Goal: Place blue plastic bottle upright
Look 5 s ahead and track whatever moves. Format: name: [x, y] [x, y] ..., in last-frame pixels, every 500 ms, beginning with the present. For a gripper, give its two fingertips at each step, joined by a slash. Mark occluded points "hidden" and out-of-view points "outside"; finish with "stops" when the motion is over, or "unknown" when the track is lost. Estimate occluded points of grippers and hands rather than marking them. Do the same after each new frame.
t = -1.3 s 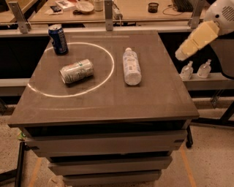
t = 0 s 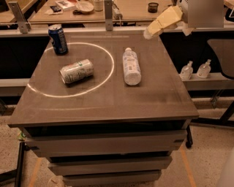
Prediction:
clear plastic bottle with blue label: [131, 67] [131, 67] [131, 67] [131, 67] [131, 67] [131, 67] [131, 67] [133, 67] [134, 66] [134, 64] [137, 47]
robot gripper: [146, 36]/[187, 34] [131, 37]/[179, 40] [119, 40]/[169, 46] [111, 46]/[160, 53] [107, 53]/[154, 58] [107, 60]/[151, 62] [113, 64]/[151, 65] [121, 68]/[146, 67] [124, 68]/[144, 66] [123, 65]/[143, 62] [124, 48]/[141, 45]

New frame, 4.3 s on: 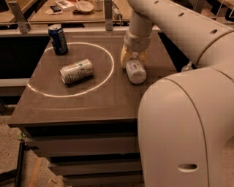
clear plastic bottle with blue label: [134, 66] [136, 54] [140, 34] [138, 34] [136, 35] [134, 36] [133, 37] [131, 36] [129, 36] [129, 38] [128, 44]
robot gripper: [124, 68]/[144, 66] [123, 55]/[142, 52] [126, 34]/[141, 31] [124, 35]/[138, 31] [122, 36]/[135, 31] [121, 37]/[133, 31] [121, 39]/[130, 31] [119, 38]/[128, 30] [117, 38]/[126, 30] [117, 40]/[126, 32] [117, 46]/[128, 38]

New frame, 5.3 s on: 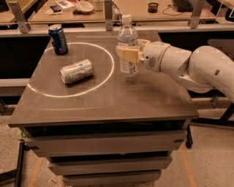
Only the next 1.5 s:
clear plastic bottle with blue label: [128, 48] [128, 51] [127, 54] [127, 56]
robot gripper: [117, 50]/[129, 42] [117, 53]/[130, 45] [117, 56]/[130, 48] [117, 58]/[130, 50]

